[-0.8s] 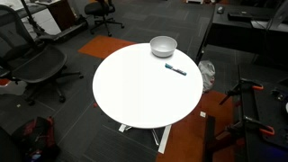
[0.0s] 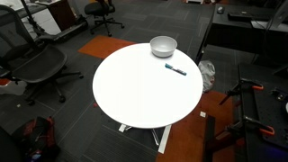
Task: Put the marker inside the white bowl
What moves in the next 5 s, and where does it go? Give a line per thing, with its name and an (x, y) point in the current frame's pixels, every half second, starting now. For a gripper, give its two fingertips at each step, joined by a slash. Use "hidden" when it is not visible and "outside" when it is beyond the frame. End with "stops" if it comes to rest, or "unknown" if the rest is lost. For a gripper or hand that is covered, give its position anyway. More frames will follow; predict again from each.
gripper: outside/(280, 73) (261, 34)/(253, 59) (238, 38)/(231, 56) (219, 41)/(212, 56) (209, 46)/(201, 59) (208, 48)/(200, 60) (207, 49)/(199, 61) (199, 51)/(191, 61) (193, 53)/(184, 63) (187, 57)/(179, 67) (184, 59)/(176, 69)

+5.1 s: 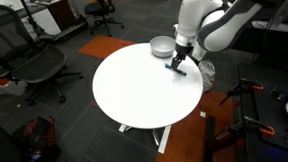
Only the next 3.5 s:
teal marker: (176, 69) (176, 69) (176, 69) (176, 68) (175, 59) (171, 40) (167, 33) (164, 38)
gripper: (183, 60)/(175, 70) (180, 62)/(174, 71) (176, 66)/(174, 69) (176, 67)/(174, 69) (174, 57)/(172, 59) (171, 38)/(169, 39) (166, 30)/(164, 32) (164, 38)/(163, 39)

